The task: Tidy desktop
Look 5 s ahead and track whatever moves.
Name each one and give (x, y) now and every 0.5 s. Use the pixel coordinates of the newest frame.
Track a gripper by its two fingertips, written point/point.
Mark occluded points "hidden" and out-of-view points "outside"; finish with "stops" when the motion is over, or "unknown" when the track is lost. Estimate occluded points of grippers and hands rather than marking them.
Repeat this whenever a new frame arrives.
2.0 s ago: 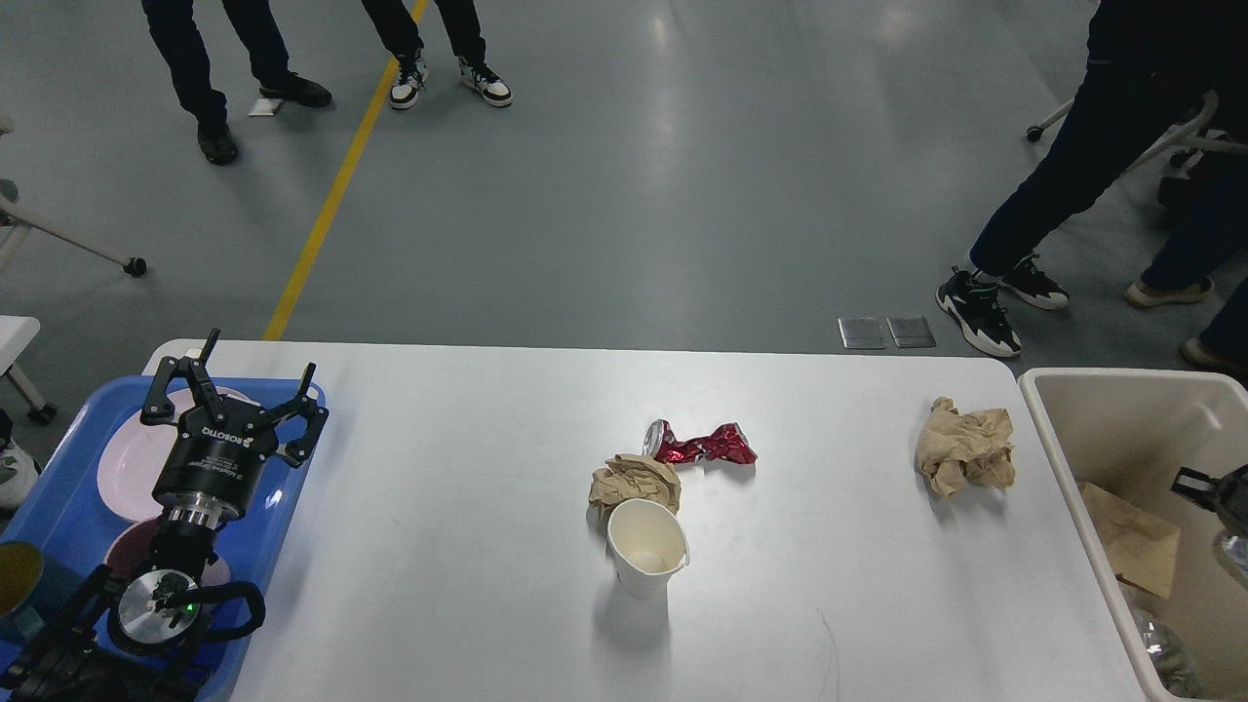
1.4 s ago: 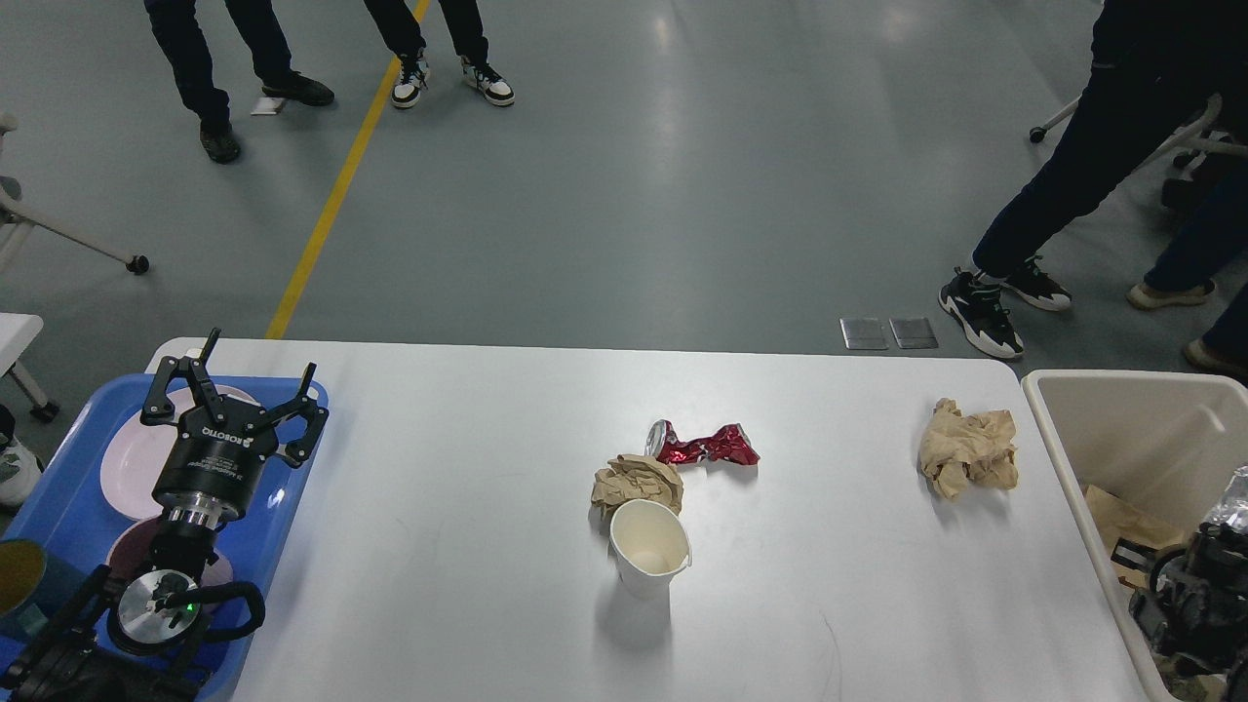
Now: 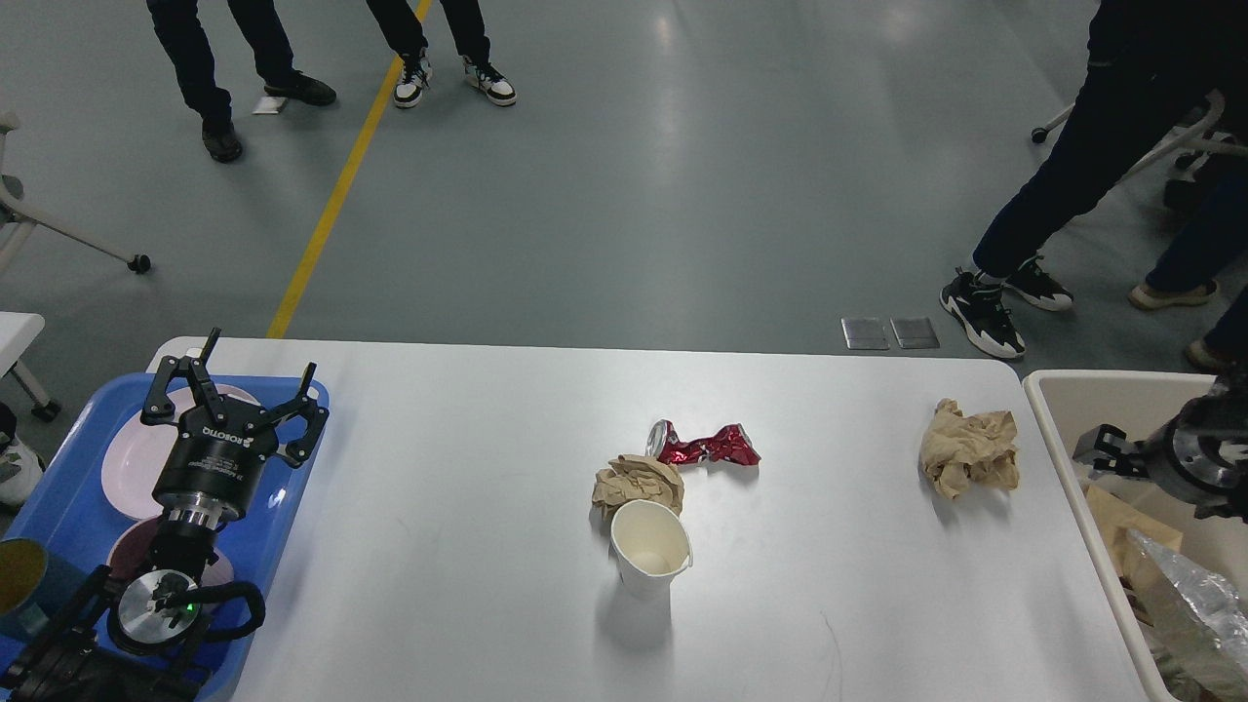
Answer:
crumpled brown paper: (967, 449) (967, 449) (967, 449) (967, 449) (967, 449) (968, 450) (969, 451) (973, 459) (972, 464) (1017, 464) (1071, 445)
robot's right gripper: (1081, 453)/(1181, 486) (964, 403)/(1083, 411) (917, 421)/(1038, 420) (936, 385)/(1047, 395) (976, 400)/(1060, 423) (942, 420)/(1015, 447) (951, 437)/(1006, 459) (965, 458)/(965, 458) (970, 465)/(970, 465) (1015, 457)/(1015, 457) (1052, 435)/(1052, 435)

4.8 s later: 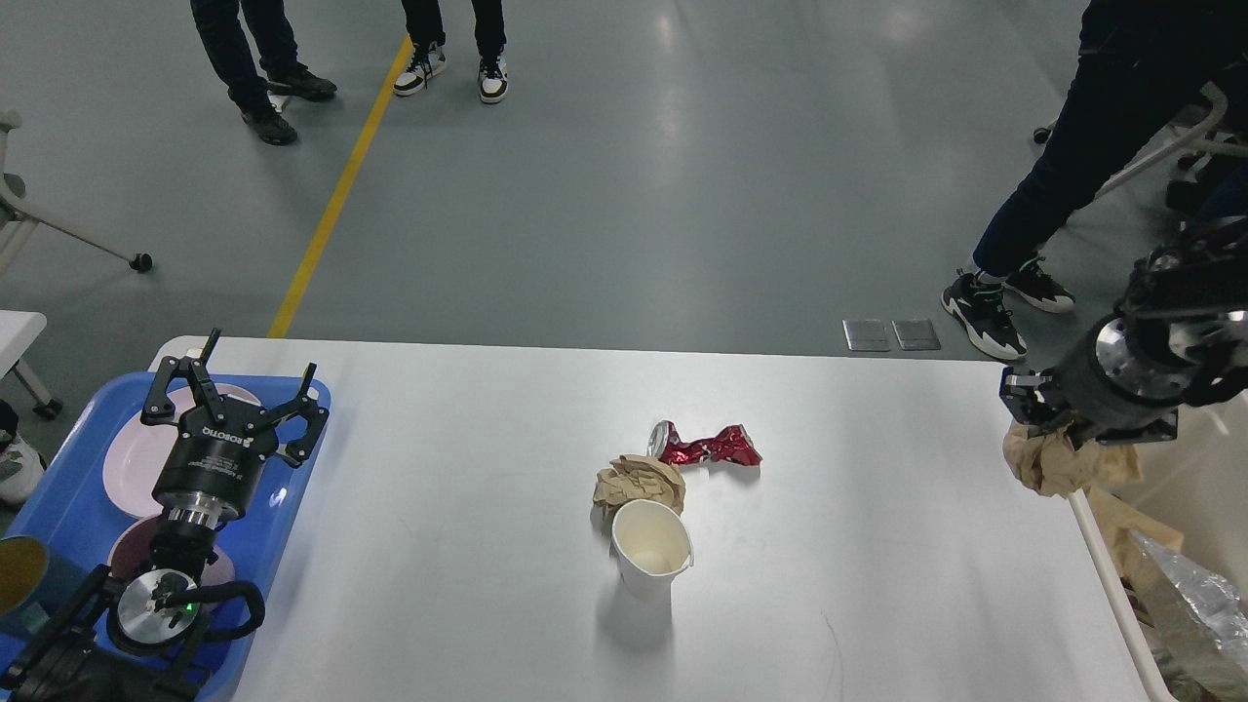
crumpled brown paper: (1067, 450) (1082, 433) hidden hidden hidden (1197, 641) (1189, 660) (1185, 671) stops
robot's right gripper: (1044, 435)/(1044, 435) (1054, 420)/(1054, 420) (1226, 402)/(1226, 402) outside (1224, 612)/(1224, 612) (1173, 589)/outside (1178, 578)/outside (1174, 467)/outside (973, 372)/(1084, 377) (881, 424)/(1002, 421) (818, 429)/(931, 418)

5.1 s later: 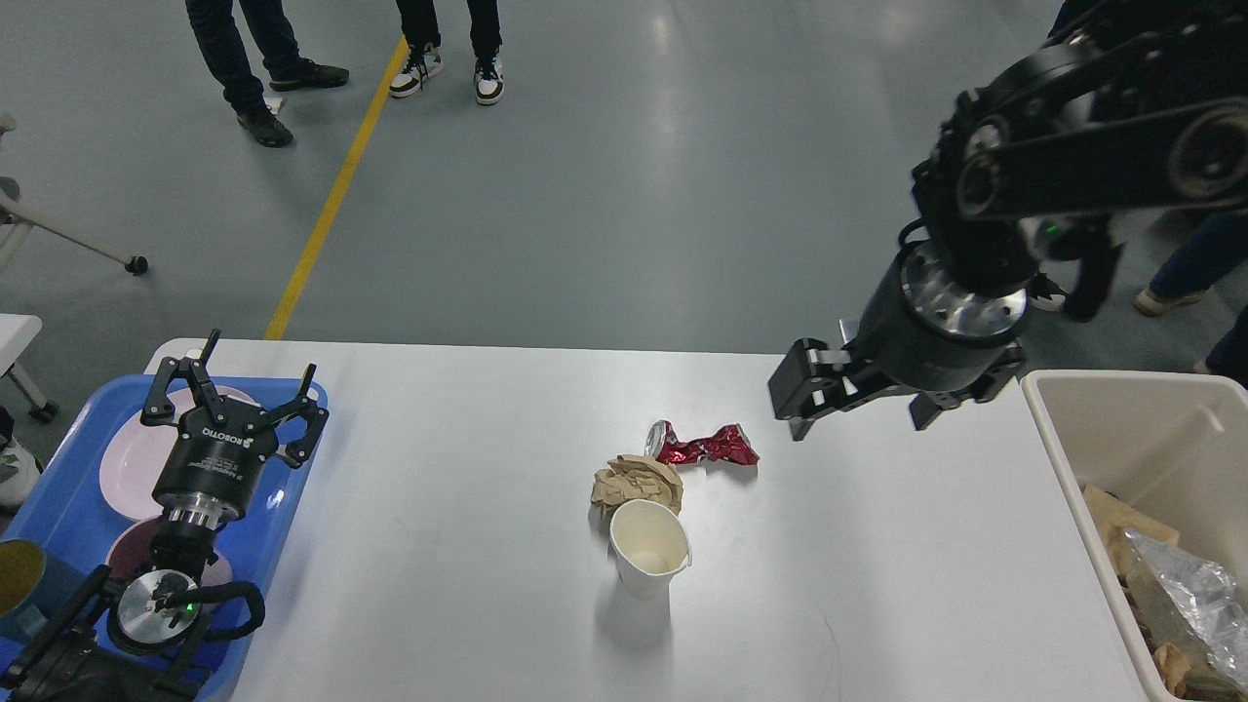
white paper cup: (647, 546) (647, 546) (647, 546) (651, 546) (660, 544) (674, 538) (750, 468) (940, 407) (1174, 387) (1212, 510) (1220, 605)
robot's right gripper: (755, 445)/(860, 430) (606, 491)/(696, 471) (644, 530)/(724, 516) (671, 542)/(700, 538) (689, 554)/(689, 554) (690, 561)/(690, 561) (785, 452)/(785, 452) (868, 386)/(868, 386) (1234, 414)/(1234, 414) outside outside

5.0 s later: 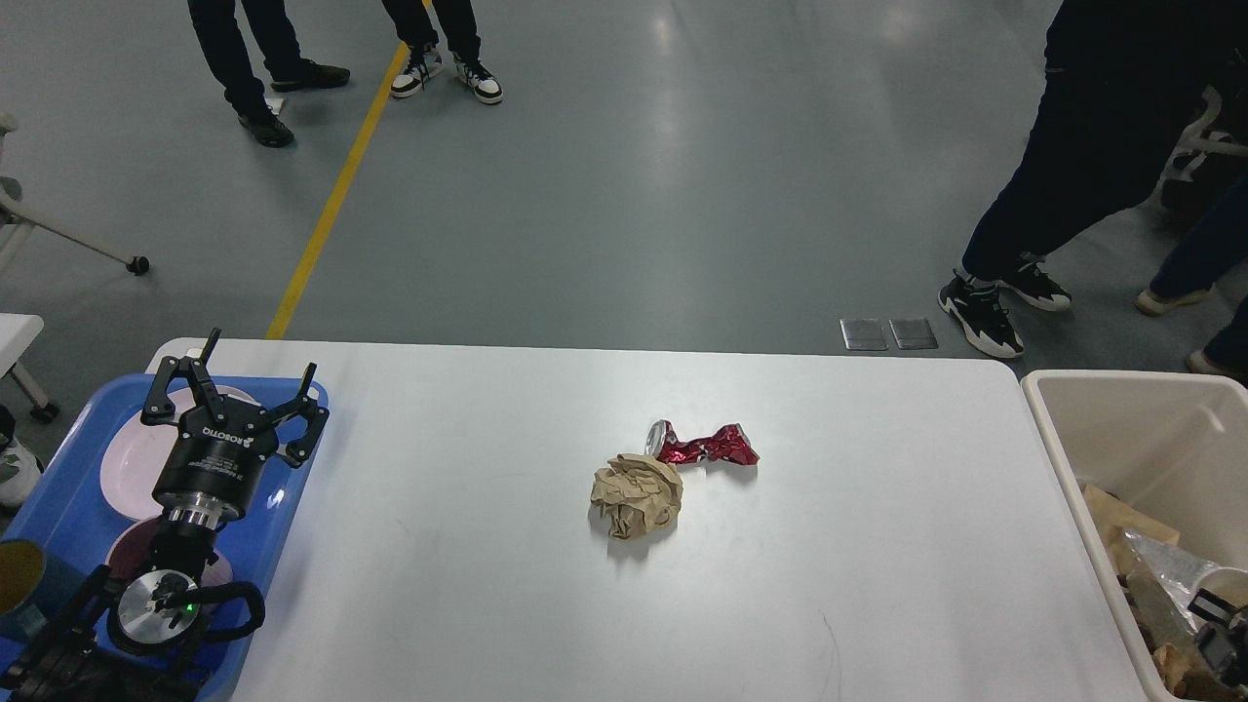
robot's right gripper: outside (1217, 607)/outside (1236, 580)/outside (1142, 387)/(1243, 423) (958, 355)/(1074, 356) (915, 388)/(1036, 386) (807, 393)/(905, 388) (634, 456)/(715, 456) (608, 478)/(679, 500) (598, 482)/(662, 516) (616, 488)/(663, 514)

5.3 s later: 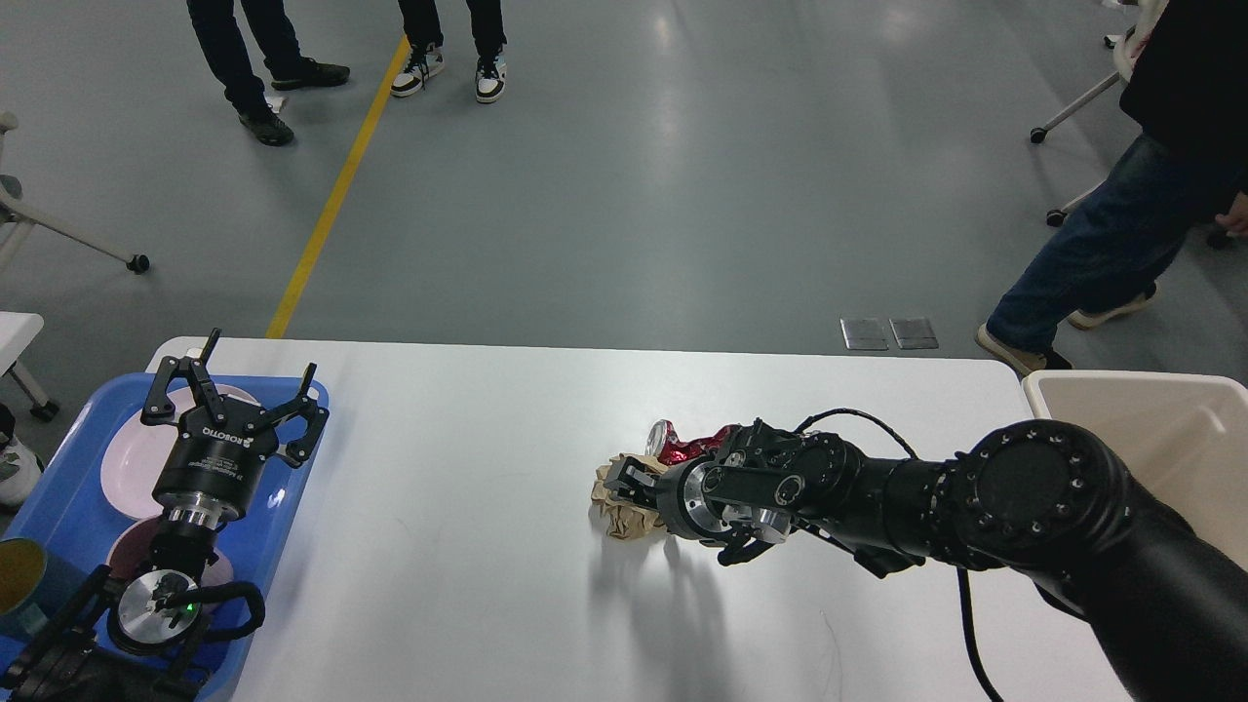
crumpled brown paper: (636, 495) (637, 497) (630, 504) (723, 463) (825, 449) (1110, 418) (1237, 482) (1214, 574) (1192, 619) (1179, 647) (1170, 663)
robot's right gripper: (633, 508)/(643, 513) (643, 528)/(643, 528) (633, 530)/(633, 530) (743, 485)/(743, 485) (884, 470)/(884, 470) (1154, 411)/(1154, 411) outside (1211, 629)/(1211, 629) (1191, 598)/outside (1197, 602)/outside (1245, 502)/outside

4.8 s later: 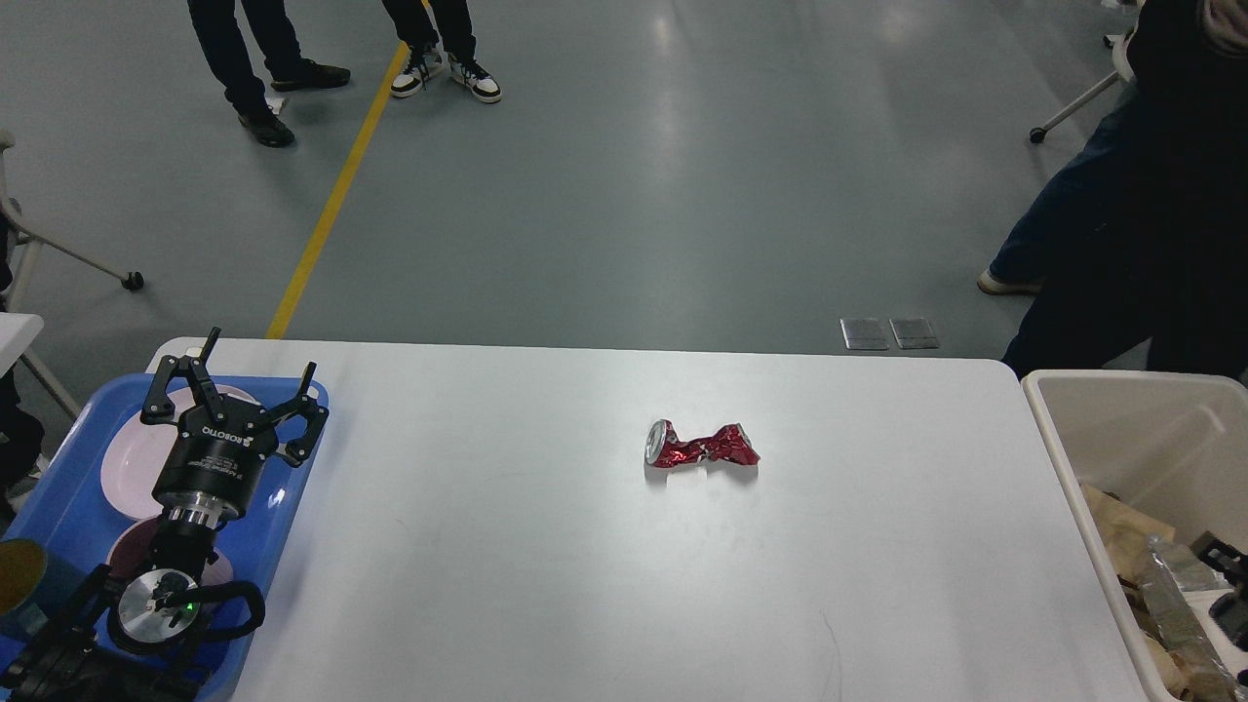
robot's right gripper: (1229, 555)/outside (1159, 384)/outside (984, 307)/(1094, 304) (885, 418)/(1004, 396) (846, 436)/(960, 418) (758, 431)/(850, 425) (726, 405)/(801, 399) (706, 433)/(773, 425) (724, 446)/(790, 435) (718, 444)/(781, 437) (724, 444)/(769, 439)

